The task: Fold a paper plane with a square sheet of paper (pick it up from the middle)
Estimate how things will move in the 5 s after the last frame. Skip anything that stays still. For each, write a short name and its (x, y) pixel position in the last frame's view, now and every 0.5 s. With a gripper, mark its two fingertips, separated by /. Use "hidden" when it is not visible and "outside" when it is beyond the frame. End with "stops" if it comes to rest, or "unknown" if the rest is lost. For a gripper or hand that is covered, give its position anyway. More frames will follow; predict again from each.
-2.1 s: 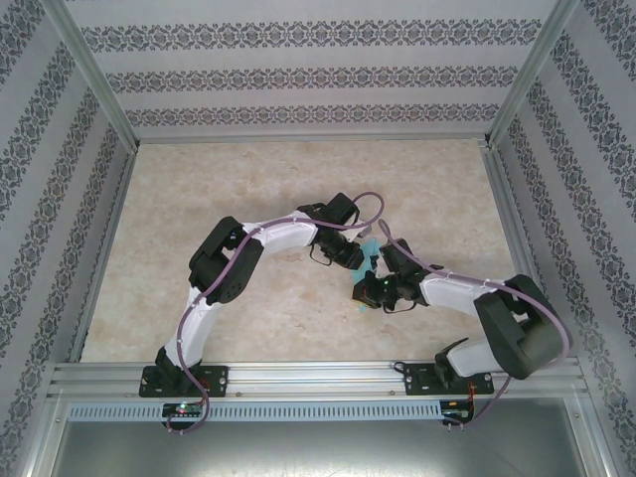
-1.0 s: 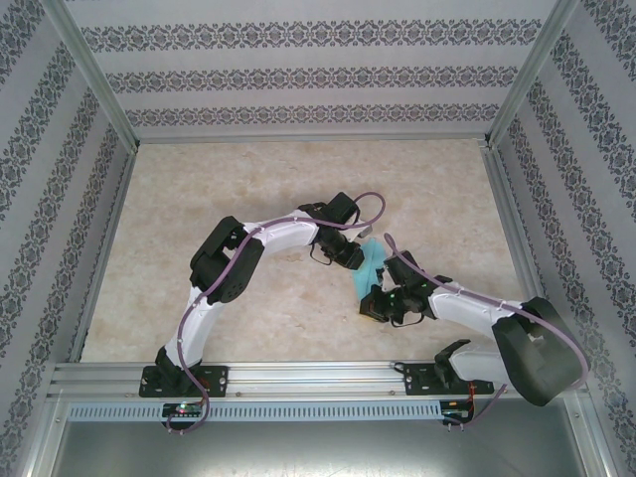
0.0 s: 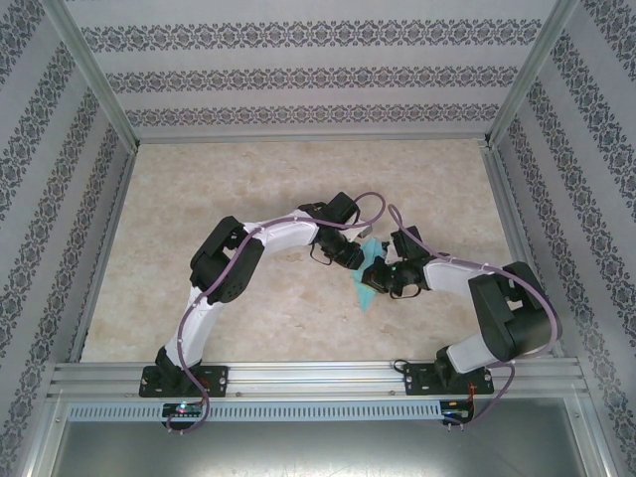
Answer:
light blue folded paper: (368, 272) (368, 272) (368, 272) (368, 272) (364, 271) (360, 270) (356, 260) (352, 248) (351, 233) (352, 226) (353, 221)
robot's left gripper: (352, 264)/(357, 267) (352, 264)/(358, 267) (352, 264)/(358, 267) (352, 264)/(359, 267) (347, 262)/(356, 265) (343, 248)/(354, 250) (323, 260)/(339, 263) (321, 258)/(341, 255) (326, 256)/(343, 246) (337, 255)/(351, 244) (339, 254)/(352, 243)
robot's right gripper: (363, 282)/(363, 282) (374, 273)/(378, 276) (368, 259)/(374, 264) (365, 259)/(369, 262) (362, 258)/(365, 260) (357, 260)/(361, 263) (351, 262)/(353, 264) (351, 242)/(351, 242) (351, 225)/(351, 225) (349, 218)/(349, 218) (350, 214)/(351, 214)

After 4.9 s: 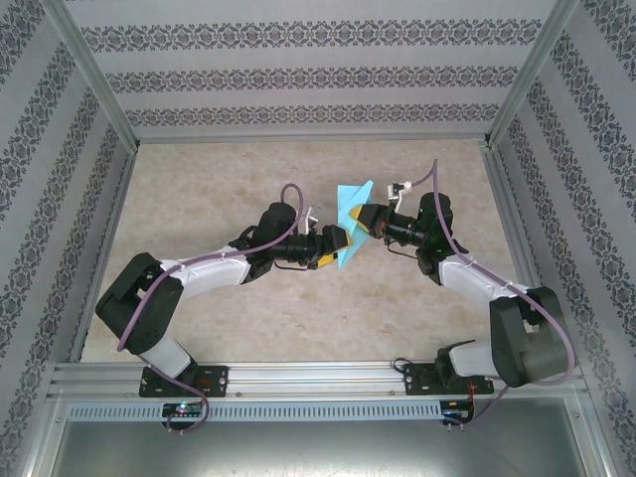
light blue folded paper: (353, 221) (354, 225) (355, 228) (352, 228) (335, 226) (302, 216) (319, 243) (331, 265) stops
robot's left gripper: (338, 255)/(352, 244) (343, 250)/(352, 242) (346, 247)/(352, 242) (348, 246)/(350, 244) (333, 241)/(334, 241) (298, 234)/(299, 234) (305, 256)/(307, 258) (322, 279)/(327, 288) (329, 288)/(341, 306) (296, 256)/(316, 268) (276, 256)/(295, 254)
robot's right gripper: (350, 214)/(350, 214) (351, 218)/(351, 218) (355, 220)/(355, 220) (354, 219)/(355, 222) (361, 227)/(367, 236) (368, 229)/(378, 238) (378, 228)/(389, 239) (386, 230)/(398, 241) (379, 237)/(387, 245) (346, 256)/(350, 258) (322, 272)/(325, 274)

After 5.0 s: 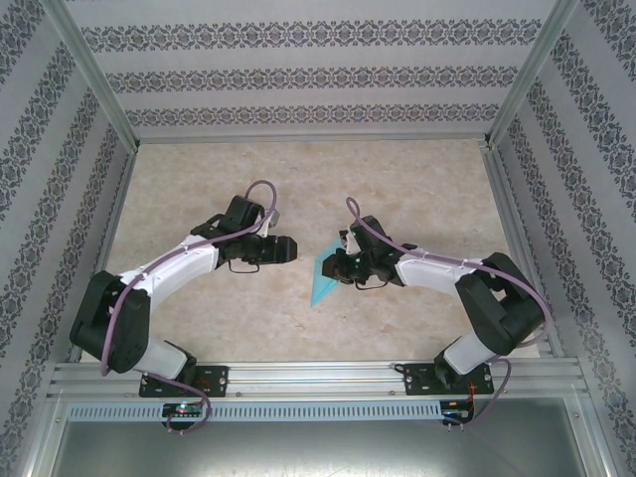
robot's left gripper: (275, 256)/(295, 254) (284, 259)/(303, 256) (290, 265)/(308, 261) (309, 269)/(323, 265) (318, 267)/(328, 264) (322, 265)/(326, 264) (330, 265)/(332, 265) (326, 266)/(328, 266) (321, 272)/(331, 273) (321, 278)/(326, 278) (315, 277)/(325, 278)
robot's right gripper: (322, 272)/(325, 274) (329, 279)/(331, 280) (336, 285)/(337, 285) stops

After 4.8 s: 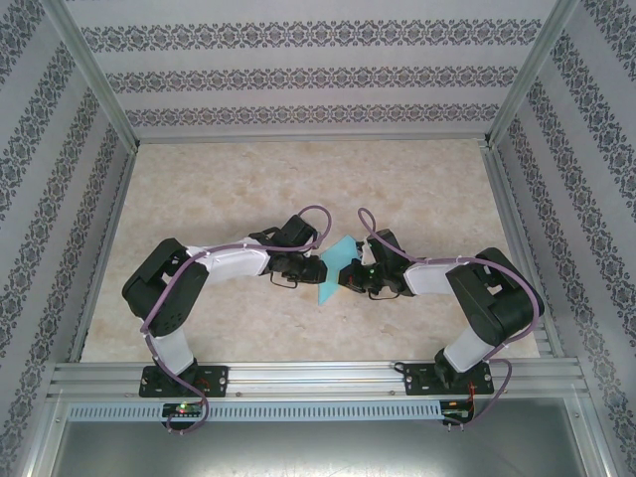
light blue folded paper: (337, 266) (337, 266) (338, 266) (339, 265) (339, 266) (340, 266) (343, 267) (345, 268) (347, 268) stops
robot's left gripper: (315, 277)/(323, 278) (320, 278)/(327, 279) (325, 276)/(328, 277) (324, 277)/(326, 277) (324, 277)/(326, 278) (327, 279)/(328, 280) (331, 282)/(333, 283) (331, 283)/(333, 284) (336, 284)/(337, 284) stops

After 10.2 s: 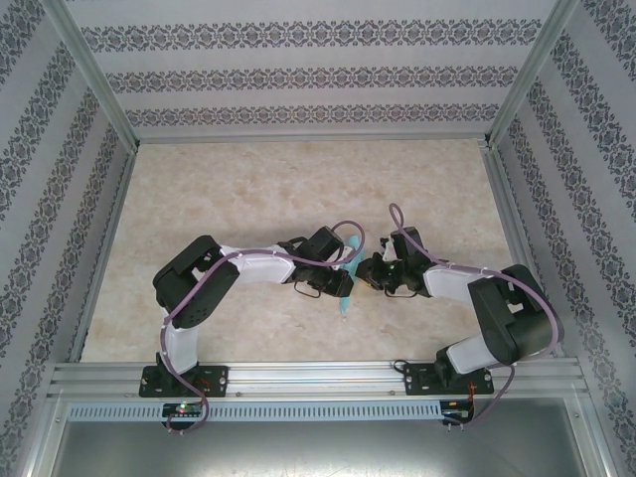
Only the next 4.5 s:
robot's left gripper: (345, 290)/(350, 292) (342, 289)/(351, 293) (334, 296)/(344, 301) (333, 299)/(339, 303) (332, 299)/(336, 301) (330, 296)/(333, 298) (328, 293)/(331, 296) stops
robot's right gripper: (355, 274)/(357, 276) (356, 276)/(356, 276) (355, 277)/(356, 277) (356, 276)/(356, 276) (352, 271)/(352, 272) (352, 273)/(352, 273) (352, 272)/(352, 272) (352, 270)/(352, 270) (348, 262)/(348, 262) (351, 268)/(351, 268)

